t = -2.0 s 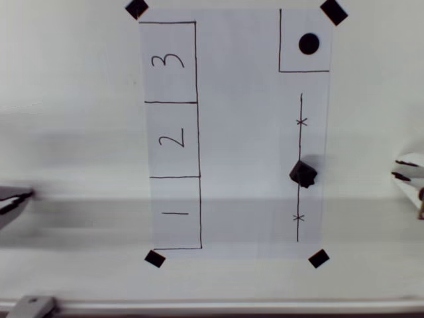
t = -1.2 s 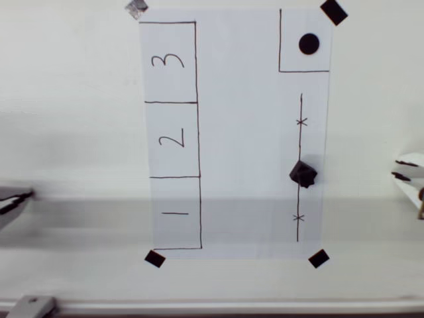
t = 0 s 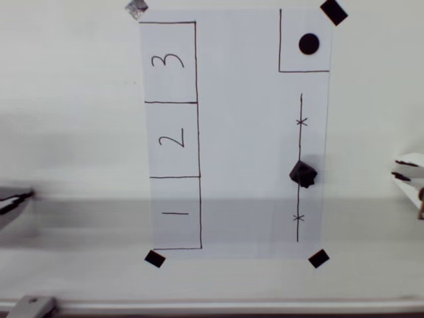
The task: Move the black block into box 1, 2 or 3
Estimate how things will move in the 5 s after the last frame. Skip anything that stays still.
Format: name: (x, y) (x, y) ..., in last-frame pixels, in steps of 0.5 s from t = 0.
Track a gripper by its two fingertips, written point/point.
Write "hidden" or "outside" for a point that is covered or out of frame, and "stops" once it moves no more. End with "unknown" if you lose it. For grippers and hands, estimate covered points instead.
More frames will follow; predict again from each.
gripper: (397, 177)/(400, 169) (397, 177)/(400, 169) (397, 177)/(400, 169) (397, 177)/(400, 169) (397, 177)/(400, 169) (397, 177)/(400, 169) (397, 177)/(400, 169) (398, 179)/(399, 174) (400, 185)/(400, 185) (410, 206)/(410, 205) (352, 197)/(354, 192)

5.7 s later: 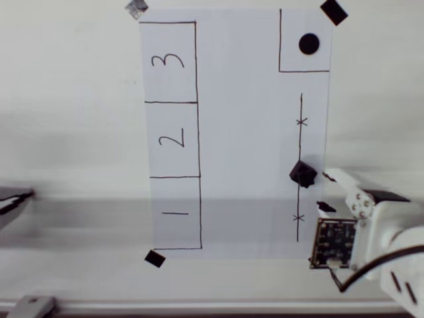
black block: (303, 174) (303, 174) (303, 174) (303, 174) (303, 175) (303, 176) (300, 185) (282, 196) (253, 213) (214, 216) (205, 217)
gripper: (321, 205)/(326, 179) (303, 205)/(313, 166) (308, 196)/(319, 160) (304, 196)/(315, 160) (292, 200)/(302, 168) (294, 197)/(303, 169) (295, 196)/(298, 184) (276, 207)/(281, 194) (249, 225)/(253, 212) (209, 229)/(213, 216) (206, 224)/(210, 211)

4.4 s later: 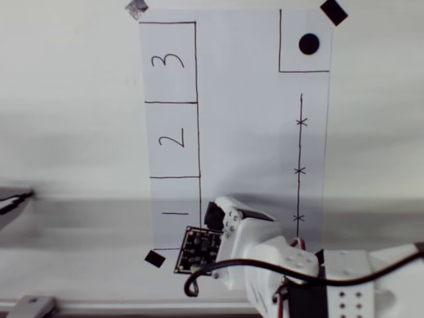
black block: (216, 216) (208, 217) (195, 216) (180, 211) (175, 211) (172, 209) (174, 203) stops
gripper: (214, 226)/(218, 214) (206, 227)/(210, 214) (194, 229)/(198, 216) (178, 224)/(182, 211) (172, 222)/(177, 210) (170, 222)/(176, 206) (171, 221)/(179, 201) (182, 218)/(190, 201) (192, 235)/(200, 216) (191, 242)/(191, 242) (243, 254)/(243, 254)

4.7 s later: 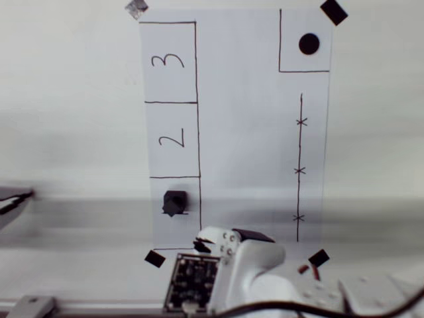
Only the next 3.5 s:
gripper: (204, 248)/(204, 248) (276, 245)/(276, 245) (323, 218)/(323, 218) (338, 192)/(338, 192) (340, 205)/(340, 205) (375, 195)/(375, 195) (397, 191)/(397, 191) (397, 193)/(397, 193)

